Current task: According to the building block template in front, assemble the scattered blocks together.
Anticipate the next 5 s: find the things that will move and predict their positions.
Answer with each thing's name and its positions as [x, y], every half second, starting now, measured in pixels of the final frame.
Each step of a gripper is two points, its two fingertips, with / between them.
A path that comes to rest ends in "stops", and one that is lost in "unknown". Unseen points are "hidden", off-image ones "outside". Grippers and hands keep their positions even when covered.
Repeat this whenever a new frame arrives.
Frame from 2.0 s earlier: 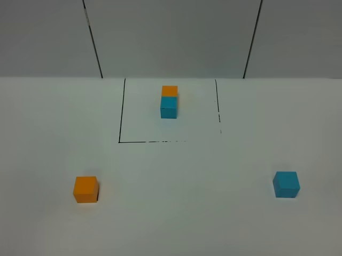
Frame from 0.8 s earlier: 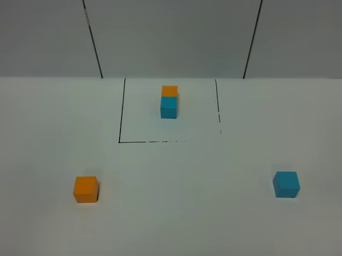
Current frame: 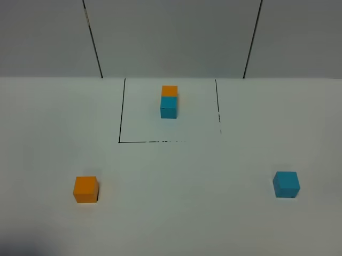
left gripper: outside outside [0, 181]/[19, 180] [0, 187]/[28, 186] [13, 189]/[51, 189] [32, 188]/[77, 187] [45, 189]/[93, 187] [55, 193]/[101, 192] [62, 196]/[106, 196] [63, 196]/[106, 196] [66, 199]/[107, 199]

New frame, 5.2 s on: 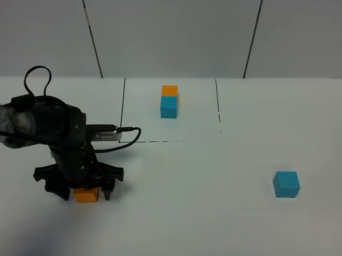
orange cube: [86, 189] [86, 190] [85, 190] [85, 190] [97, 175] [110, 159] [125, 147] [149, 154] [154, 155] [158, 159] [163, 162]
left gripper: [67, 200]/[107, 200] [69, 201]/[104, 201] [71, 201]/[100, 201] [74, 202]/[97, 202] [88, 183]/[103, 189] [104, 163]/[109, 175] [121, 147]/[119, 165] [144, 153]/[141, 170] [149, 155]/[146, 172] [153, 158]/[151, 176] [158, 162]/[156, 179]

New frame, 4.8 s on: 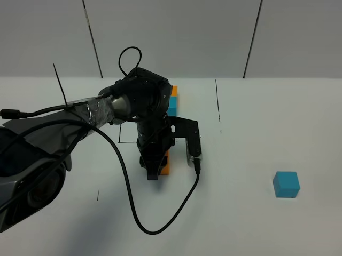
orange cube: [160, 162] [167, 162] stops
left gripper: [155, 162]/[153, 179] [161, 162]/[159, 179] [162, 161]/[161, 179] [163, 154]/[162, 184] [160, 143]/[159, 176] [137, 117]/[145, 141] [65, 123]/[82, 141] [0, 134]/[22, 150] outside outside outside

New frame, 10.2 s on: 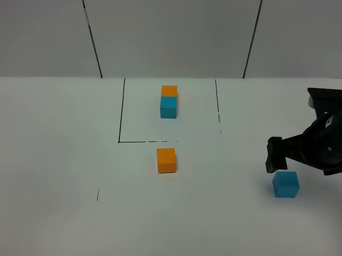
blue cube: [286, 185] [286, 185] [286, 185] [286, 185] [286, 185] [286, 185] [286, 185] [287, 185] [288, 184] [290, 183] [286, 161]
right gripper: [269, 172]/[325, 174] [266, 182]/[320, 184] [262, 189]/[314, 192] [261, 192]/[312, 194] [262, 195]/[312, 195] [263, 197]/[312, 197] [264, 198]/[311, 197] [266, 196]/[308, 196] [271, 196]/[303, 195] [276, 195]/[299, 193] [278, 174]/[296, 164]

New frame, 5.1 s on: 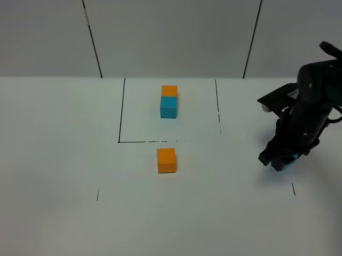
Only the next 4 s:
blue cube: [286, 158] [261, 167] [249, 167] [233, 159] [217, 158] [207, 159] [200, 160] [198, 159] [196, 160]
right gripper: [278, 170]/[295, 159] [264, 186]/[265, 168] [257, 187]/[254, 168] [243, 178]/[239, 160] [227, 175]/[223, 158] [214, 177]/[212, 159] [207, 178]/[205, 160] [204, 178]/[202, 160] [202, 178]/[200, 160]

